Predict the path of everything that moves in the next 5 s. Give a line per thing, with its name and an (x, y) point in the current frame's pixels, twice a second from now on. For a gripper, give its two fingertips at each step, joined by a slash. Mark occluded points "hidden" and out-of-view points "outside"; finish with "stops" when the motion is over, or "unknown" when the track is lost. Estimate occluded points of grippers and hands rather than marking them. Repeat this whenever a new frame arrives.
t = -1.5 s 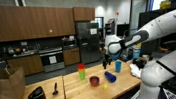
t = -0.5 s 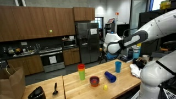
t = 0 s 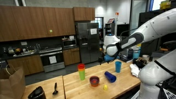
gripper: (107, 63)/(100, 65) (108, 66)/(101, 67) (108, 67)/(100, 68) (108, 70)/(101, 70) (109, 74)/(101, 73) (110, 77)/(103, 76) (111, 79)/(104, 78) (112, 80)/(105, 79) (115, 81)/(108, 80) (117, 80)/(110, 79) (115, 78)/(108, 77)

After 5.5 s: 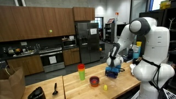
dark blue cup: (111, 74) (111, 75) (111, 76) (110, 76) (109, 76) (107, 77) (108, 79) (111, 84) (112, 83) (112, 81) (112, 78)
small yellow toy: (106, 87) (106, 87) (106, 87) (106, 87) (106, 87) (106, 87) (108, 88) (113, 90) (114, 92) (113, 94) (112, 95)
gripper: (115, 78)/(108, 76) (117, 70)/(110, 69) (119, 67)/(112, 66) (118, 71)/(111, 69) (116, 75)/(109, 73) (113, 75)/(108, 73) (112, 79)/(109, 78) (111, 82)/(110, 81) (110, 79)/(109, 78) (110, 74)/(109, 74) (109, 66)/(109, 66)

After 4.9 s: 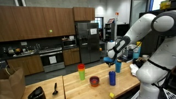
dark blue cup: (112, 78) (112, 79) (110, 79) (110, 79) (109, 79) (110, 79) (111, 79) (112, 79) (111, 79) (110, 78) (108, 74)
gripper: (110, 67)/(109, 67) (111, 65)/(109, 65) (118, 65)/(113, 65) (119, 65)/(112, 66) (119, 66)/(112, 67) (118, 70)/(111, 70) (117, 70)/(111, 69) (119, 74)/(113, 73) (118, 77)/(114, 76) (114, 78)/(114, 78) (112, 74)/(111, 74)

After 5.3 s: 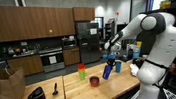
dark blue cup: (107, 72) (108, 69) (108, 65) (109, 62) (110, 62) (111, 65) (111, 68) (111, 69) stops
gripper: (112, 70)/(111, 70) (112, 65)/(111, 65) (112, 62)/(111, 62) (113, 57)/(112, 57) (115, 60)/(114, 60) (115, 64)/(115, 64) (116, 67)/(115, 67) (117, 69)/(113, 68) (116, 68)/(109, 67) (113, 66)/(107, 64) (108, 68)/(102, 66)

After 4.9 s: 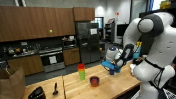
gripper: (109, 68)/(103, 65) (109, 69)/(102, 66) (104, 69)/(98, 66) (89, 71)/(83, 68) (81, 63)/(76, 60) (82, 60)/(76, 56) (82, 61)/(76, 58) (87, 63)/(80, 61) (89, 65)/(82, 64) (89, 67)/(83, 66) (88, 67)/(86, 67)

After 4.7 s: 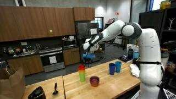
red cup: (82, 70) (83, 70) (82, 69) (78, 68) (75, 64) (73, 56) (78, 52) (86, 56) (89, 60) (91, 65) (92, 67)
orange cup: (82, 73) (83, 73) (81, 73) (78, 74) (76, 74) stops
green cup: (82, 76) (83, 75) (81, 76) (78, 77) (76, 76) stops
gripper: (89, 67)/(85, 67) (87, 67)/(87, 67) (86, 66)/(86, 66) (82, 64)/(82, 64) (79, 60)/(79, 60) (78, 53)/(77, 53) (82, 49)/(82, 49) (90, 54)/(90, 54) (94, 59)/(94, 59) (94, 62)/(94, 62) (95, 64)/(95, 64)

